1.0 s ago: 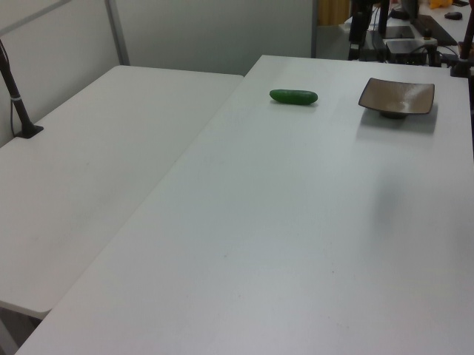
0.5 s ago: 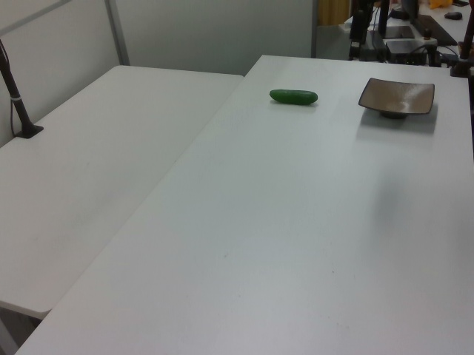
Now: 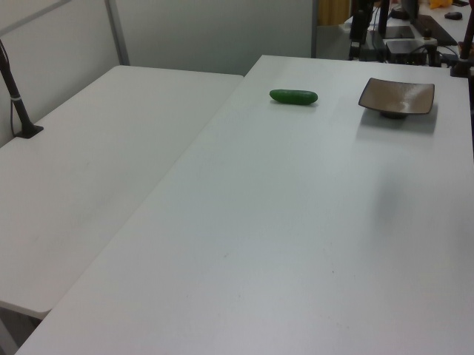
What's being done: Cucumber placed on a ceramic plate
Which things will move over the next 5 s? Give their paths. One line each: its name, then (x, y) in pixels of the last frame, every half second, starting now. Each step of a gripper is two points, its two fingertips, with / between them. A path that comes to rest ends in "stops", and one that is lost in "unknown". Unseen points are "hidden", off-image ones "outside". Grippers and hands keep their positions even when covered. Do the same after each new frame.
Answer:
gripper: (360, 45)/(354, 57) (361, 45)/(355, 57) (363, 45)/(359, 58) (365, 47)/(365, 60) (354, 54)/(353, 68) (330, 43)/(322, 56) (310, 48)/(299, 61) (301, 66)/(290, 79) (298, 83)/(286, 96) (300, 91)/(288, 104) (297, 97)/(289, 106)

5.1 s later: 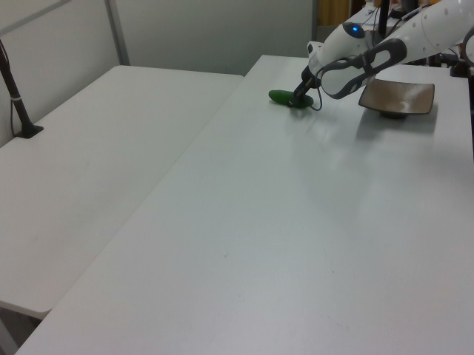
green cucumber: (291, 98) (292, 85) (298, 59) (326, 49) (365, 61) (389, 78) (400, 86) (402, 100) stops
gripper: (295, 98)/(290, 105) (295, 84)/(290, 90) (302, 60)/(296, 66) (331, 49)/(326, 54) (372, 62)/(369, 67) (395, 80)/(391, 85) (404, 88)/(400, 94) (410, 80)/(401, 92) (396, 59)/(387, 71) (393, 30)/(384, 41) (383, 32)/(374, 44)

